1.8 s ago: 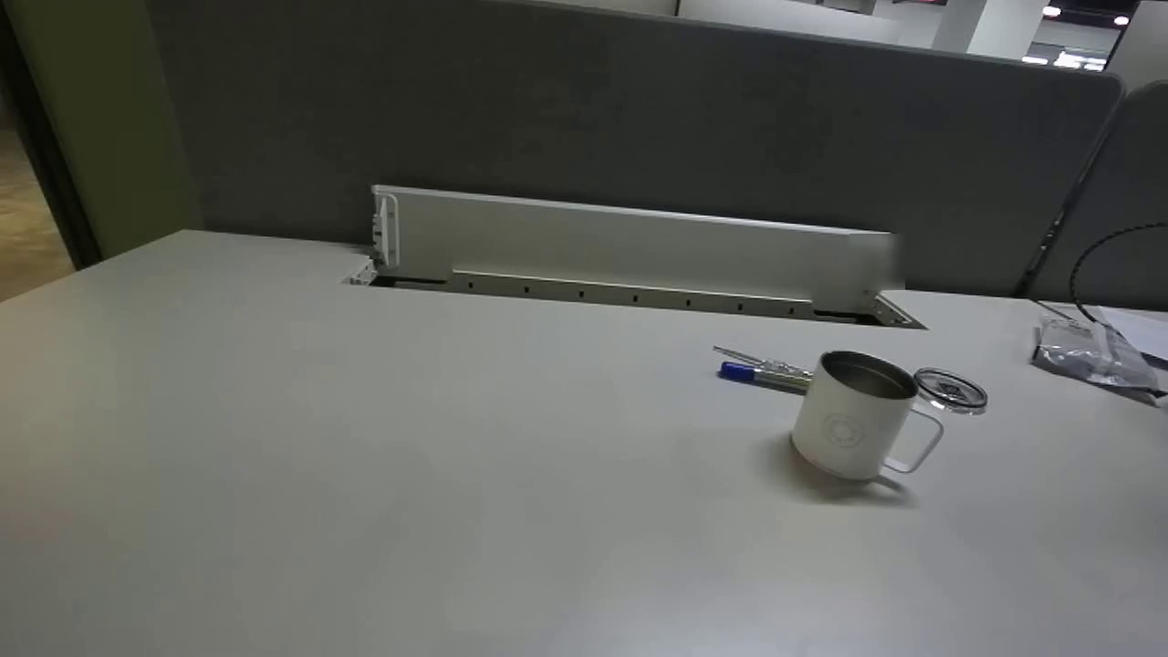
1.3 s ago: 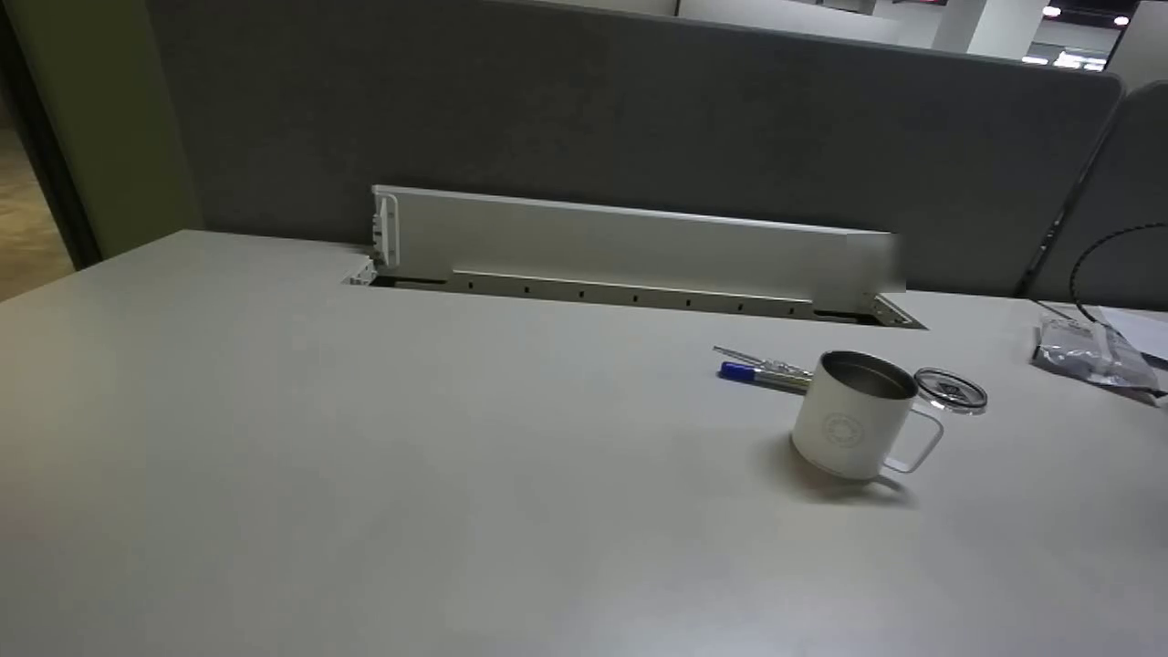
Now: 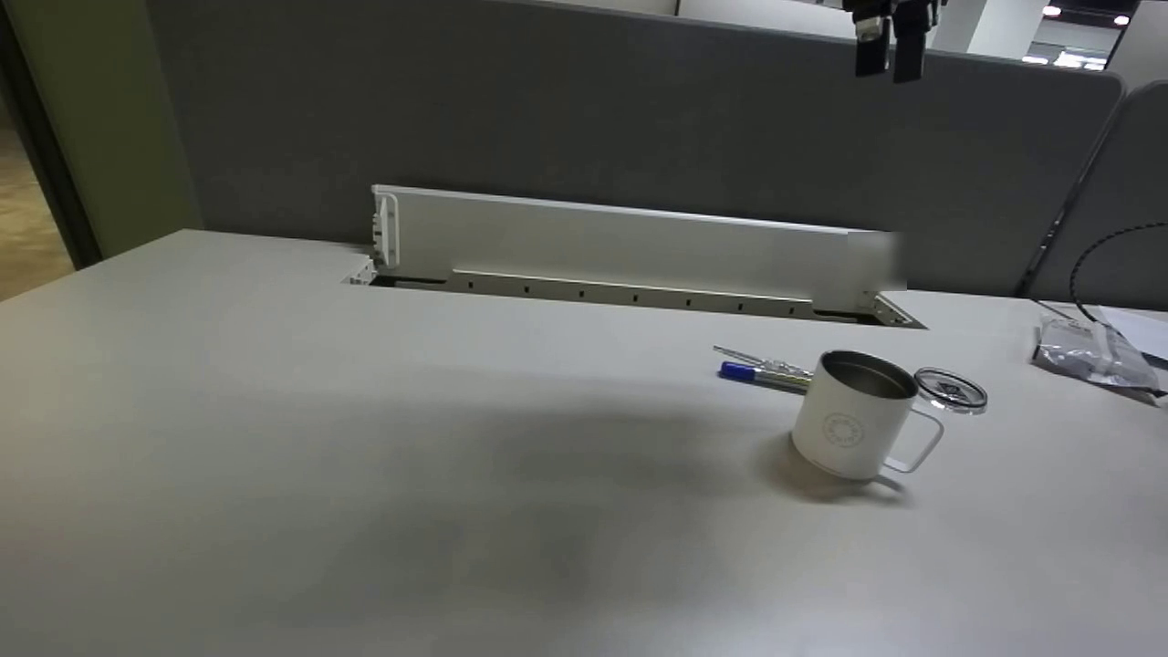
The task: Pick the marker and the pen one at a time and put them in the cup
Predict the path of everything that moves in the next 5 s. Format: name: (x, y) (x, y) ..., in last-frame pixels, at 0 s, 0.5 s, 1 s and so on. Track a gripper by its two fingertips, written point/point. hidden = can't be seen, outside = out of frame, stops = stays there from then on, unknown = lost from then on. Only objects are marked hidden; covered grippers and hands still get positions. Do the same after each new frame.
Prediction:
blue-capped marker: (770, 378) (770, 378) (770, 378) (770, 378) (770, 377) (770, 376) (770, 375) (752, 336) (735, 277) (739, 269) (750, 259)
gripper: (907, 81)/(874, 76) (893, 197)/(880, 215) (786, 293)/(780, 325) (770, 304)/(763, 335) (764, 348)/(756, 382) (748, 353)/(742, 379) (753, 360)/(751, 373) (735, 344)/(732, 356) (713, 249)/(710, 259) (727, 246)/(724, 255) (723, 233)/(719, 243)

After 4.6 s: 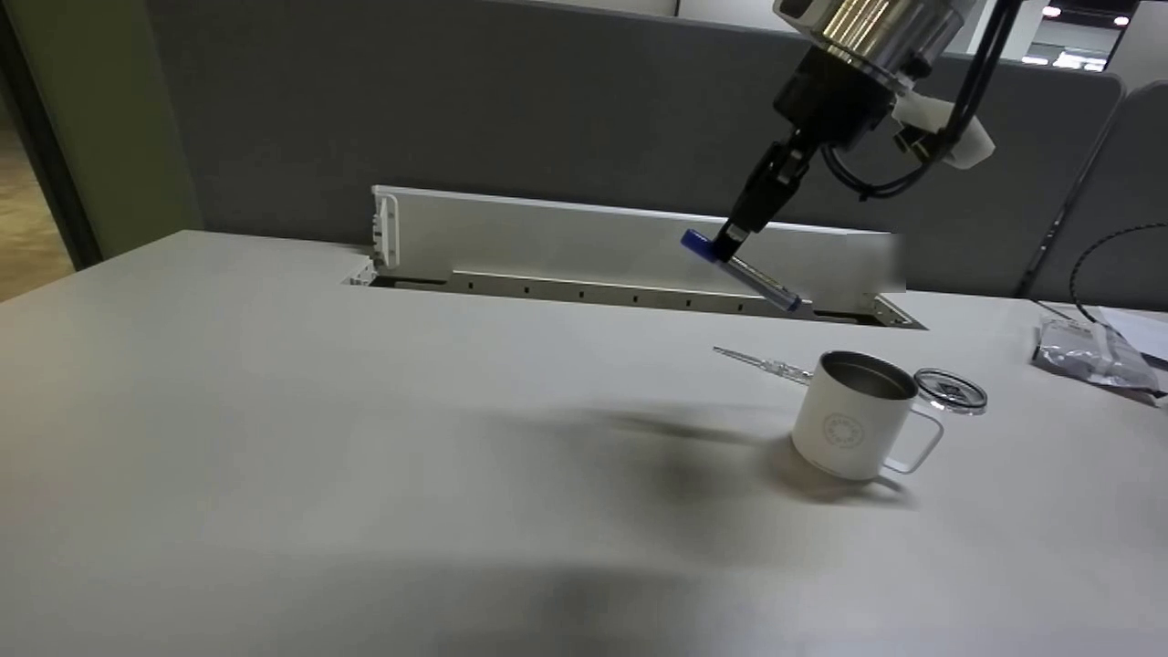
blue-capped marker: (741, 270) (752, 256) (796, 263) (843, 287) (817, 298) (771, 275) (788, 293) (809, 325) (831, 358) (847, 380) (847, 380)
gripper: (723, 247)/(720, 255) (727, 226)/(723, 236) (775, 230)/(770, 243) (854, 260)/(848, 274) (811, 274)/(804, 288) (762, 247)/(753, 259) (775, 262)/(767, 275) (801, 292)/(792, 305) (815, 330)/(807, 343) (830, 286)/(809, 316) (872, 234)/(843, 263)

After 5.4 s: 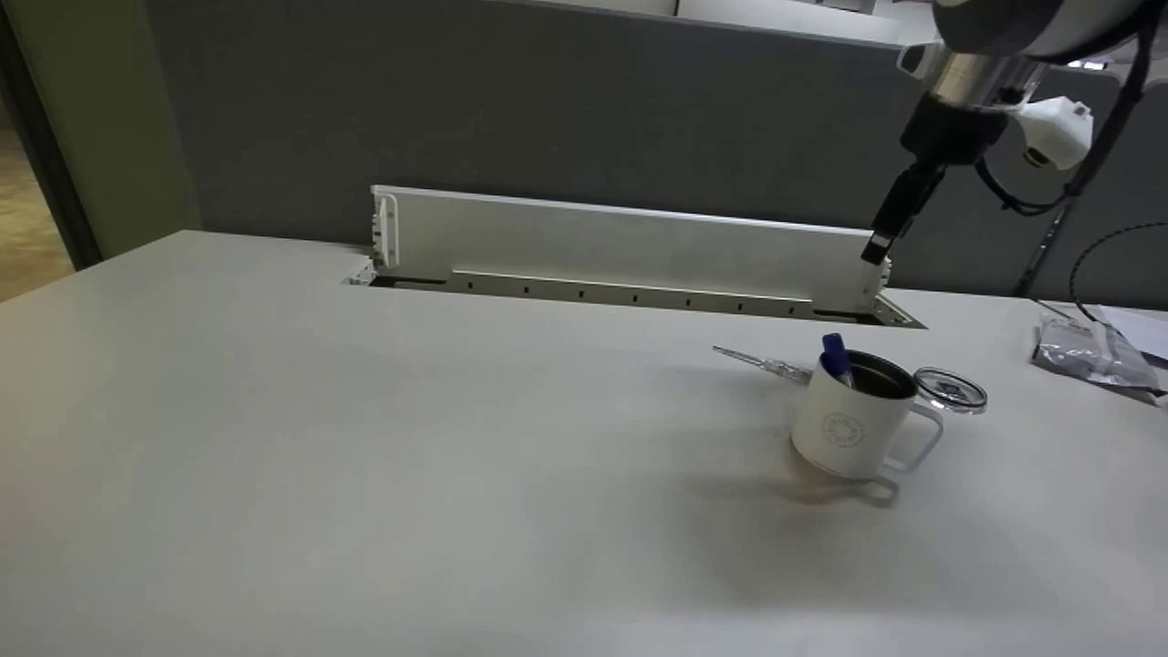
clear tester pen with red end: (779, 367) (779, 367) (779, 367) (779, 367) (777, 369) (805, 362) (902, 276) (993, 222) (1012, 219) (999, 233) (984, 264)
gripper: (894, 235)/(871, 260) (884, 253)/(863, 277) (863, 316)/(847, 340) (819, 344)/(811, 373) (797, 369)/(793, 388) (819, 373)/(818, 383) (927, 259)/(936, 269) (1028, 194)/(1059, 198) (1042, 190)/(1075, 195) (1008, 193)/(1041, 199) (997, 232)/(1031, 239)

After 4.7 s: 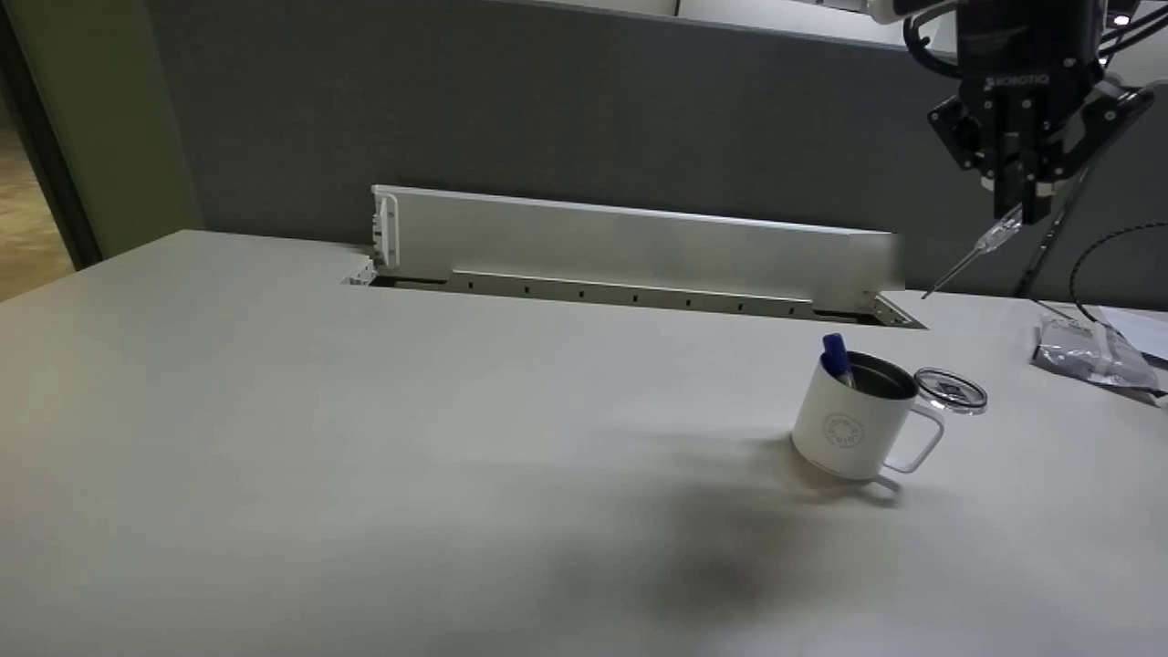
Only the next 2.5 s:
clear tester pen with red end: (993, 239) (975, 286) (923, 328) (869, 368) (871, 387) (871, 387)
gripper: (1001, 210)/(1035, 216) (982, 254)/(1014, 262) (931, 294)/(960, 304) (874, 326)/(902, 339) (886, 283)/(944, 312) (979, 237)/(1064, 269)

